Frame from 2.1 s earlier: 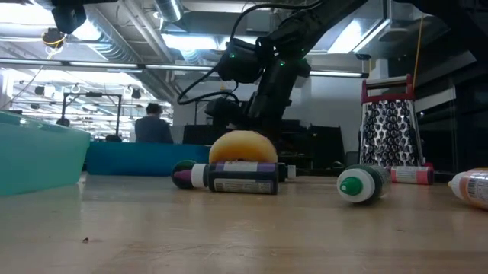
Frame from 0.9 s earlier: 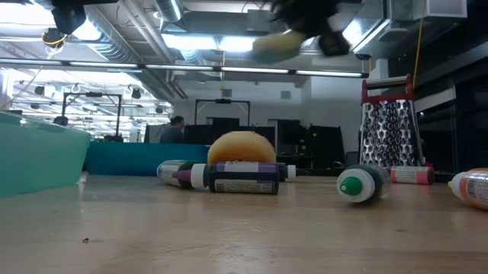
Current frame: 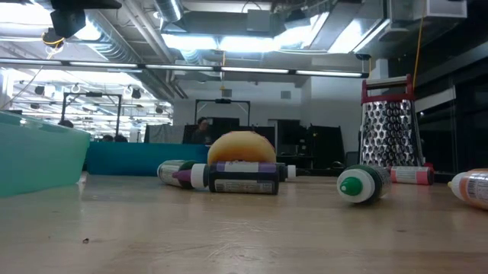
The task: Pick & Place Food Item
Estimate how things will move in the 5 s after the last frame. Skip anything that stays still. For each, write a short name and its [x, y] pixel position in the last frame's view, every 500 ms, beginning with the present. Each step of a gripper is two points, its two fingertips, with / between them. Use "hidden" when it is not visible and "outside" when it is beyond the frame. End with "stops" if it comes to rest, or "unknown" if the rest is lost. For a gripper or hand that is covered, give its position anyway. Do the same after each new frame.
robot's left gripper: [121, 6]/outside [123, 0]/outside [123, 1]/outside [122, 1]/outside outside [121, 4]/outside outside stops
robot's right gripper: outside outside outside outside outside outside outside [273, 35]/[281, 58] [247, 79]/[255, 98] [239, 120]/[248, 136] [240, 140]/[247, 150]

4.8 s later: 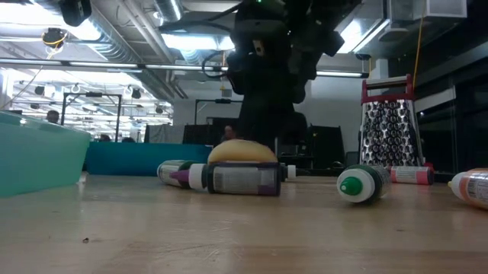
round bread bun: [242, 160] [242, 160] [237, 116] [390, 37] hidden hidden hidden hidden hidden hidden hidden
robot's right gripper: [239, 135]/[248, 150] [242, 146]/[242, 146] [242, 92]/[242, 92] outside outside outside outside outside outside outside outside

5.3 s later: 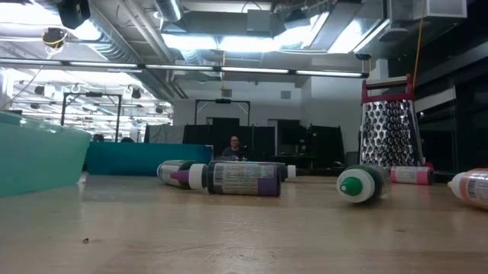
dark green bottle: [180, 174] [180, 174] [180, 174] [180, 174] [180, 174] [180, 174] [180, 174] [180, 174] [179, 174] [206, 126] [171, 39]
robot's left gripper: outside outside outside outside [157, 31]/[150, 20] [170, 109]/[157, 108] [177, 149]/[157, 153] [177, 168]/[155, 172] [168, 184]/[152, 187] [196, 148]/[190, 149] [195, 26]/[197, 16]
robot's right gripper: outside outside outside outside outside outside/[315, 2] outside/[310, 7] outside/[308, 9] outside/[308, 9] stops

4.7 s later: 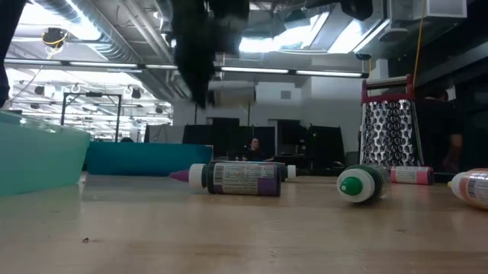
dark green bottle: [224, 95] [136, 2] [50, 62] hidden hidden hidden hidden hidden hidden hidden hidden
robot's left gripper: [203, 109]/[201, 107] [132, 19]/[133, 9] outside outside outside [92, 37]/[98, 14] [203, 0]/outside [200, 103]/[195, 92] [201, 137]/[194, 132] [214, 134]/[210, 128] [217, 143]/[213, 137]
robot's right gripper: outside/[306, 8] outside/[304, 9] outside/[304, 11] outside/[304, 11] outside/[304, 10] outside/[304, 10] outside/[302, 9] outside/[302, 8] outside outside outside

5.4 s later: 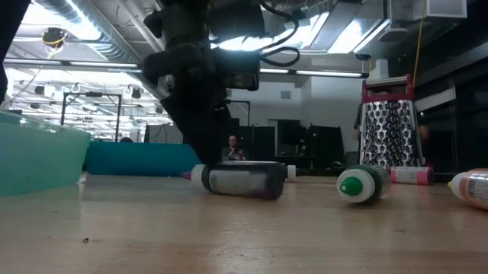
purple squeeze bottle: [236, 180] [236, 180] [237, 180] [242, 180] [263, 158] [243, 106] [145, 32] [53, 50] [1, 97] hidden hidden
robot's left gripper: [217, 169]/[211, 166] [217, 169]/[202, 170] [248, 149]/[222, 156] [238, 190]/[211, 196] [220, 197]/[207, 198] [253, 111]/[257, 104] [146, 30]/[147, 20] outside outside outside [96, 10]/outside

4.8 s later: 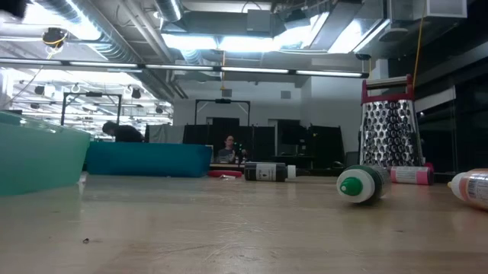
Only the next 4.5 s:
black bottle with white cap: [271, 172] [271, 172] [271, 172] [271, 172] [271, 172] [272, 170] [276, 162] [278, 126] [278, 62] hidden
robot's left gripper: outside outside [266, 76]/[269, 69] [289, 130]/[290, 128] [293, 146]/[292, 147] [291, 165]/[290, 168] [288, 179]/[288, 182] [306, 139]/[310, 137] [286, 22]/[290, 12] outside

